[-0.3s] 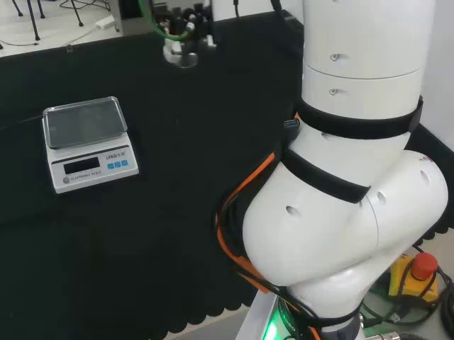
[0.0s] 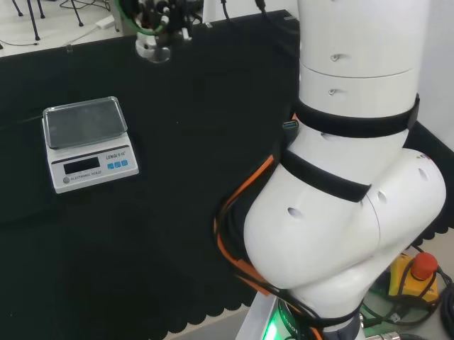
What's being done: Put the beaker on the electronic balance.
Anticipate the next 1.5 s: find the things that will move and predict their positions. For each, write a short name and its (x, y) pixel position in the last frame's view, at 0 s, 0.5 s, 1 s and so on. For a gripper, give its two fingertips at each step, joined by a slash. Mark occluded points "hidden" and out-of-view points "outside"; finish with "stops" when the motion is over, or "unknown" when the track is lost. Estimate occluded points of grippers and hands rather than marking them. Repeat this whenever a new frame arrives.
small glass beaker: (155, 43) (115, 50) (98, 74) (84, 93)
robot gripper: (145, 55)/(156, 42) (105, 61)/(116, 48) (90, 87)/(98, 73) (78, 107)/(84, 92)

